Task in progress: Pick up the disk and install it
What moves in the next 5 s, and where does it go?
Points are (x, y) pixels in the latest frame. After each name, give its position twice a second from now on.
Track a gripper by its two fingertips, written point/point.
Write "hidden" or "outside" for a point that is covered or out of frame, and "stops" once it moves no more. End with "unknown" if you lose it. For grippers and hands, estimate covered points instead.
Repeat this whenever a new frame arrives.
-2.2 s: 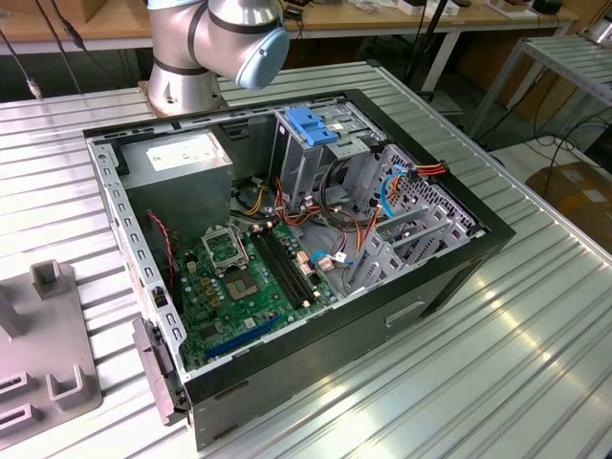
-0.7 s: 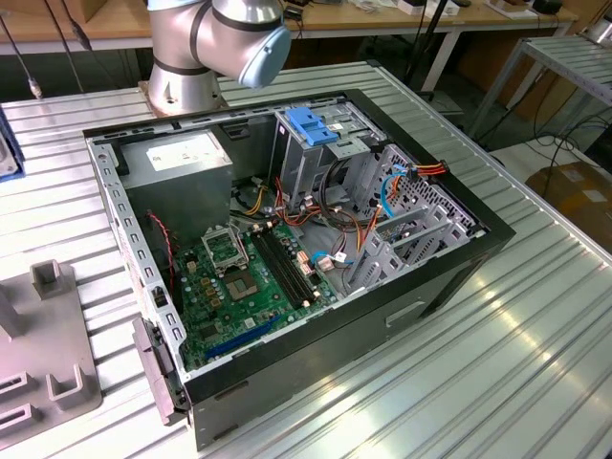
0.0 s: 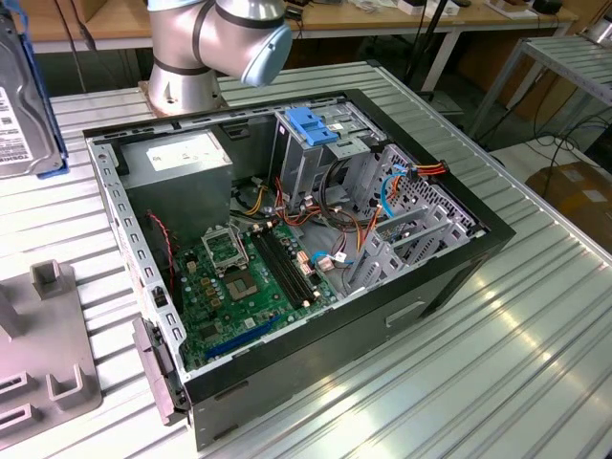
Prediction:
hard disk in blue caddy: (0, 94) (19, 93) (42, 91) (70, 90) (98, 89) (127, 87) (154, 87) (176, 89) (198, 92) (220, 95) (241, 97)
gripper: outside outside outside outside/(1, 70) (36, 49)/(40, 68) (79, 47)/(85, 65) (115, 45)/(122, 62) (146, 46)/(155, 63) (168, 50)/(177, 66) (182, 54)/(191, 71) (213, 60)/(224, 76)

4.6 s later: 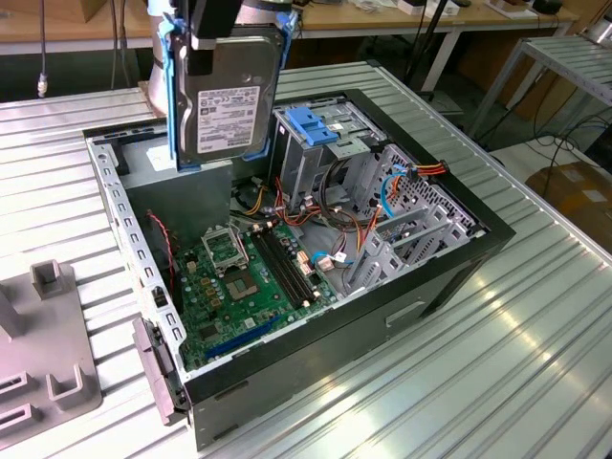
hard disk in blue caddy: (225, 96) (245, 98) (254, 99) (254, 99) (257, 101) (264, 105) (286, 112) (306, 115) (323, 115) (335, 126) (343, 135)
gripper: (189, 56)/(199, 73) (219, 60)/(230, 77) (224, 61)/(235, 77) (224, 61)/(235, 77) (224, 61)/(235, 77) (231, 68)/(243, 85) (258, 77)/(271, 93) (280, 77)/(293, 93) (299, 77)/(313, 92) (310, 85)/(323, 101) (319, 96)/(334, 112)

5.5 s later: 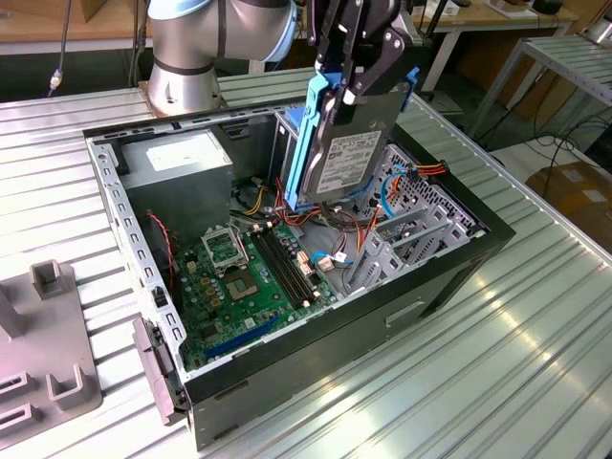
hard disk in blue caddy: (350, 142) (357, 149) (362, 153) (368, 156) (377, 159) (389, 162) (399, 161) (409, 162) (418, 163) (425, 165) (432, 167)
gripper: (328, 105)/(343, 122) (333, 112)/(348, 129) (339, 114)/(354, 131) (343, 116)/(358, 133) (350, 121)/(366, 138) (366, 124)/(382, 142) (383, 122)/(399, 139) (391, 122)/(408, 139) (401, 125)/(418, 141) (407, 131)/(424, 147) (419, 133)/(436, 149)

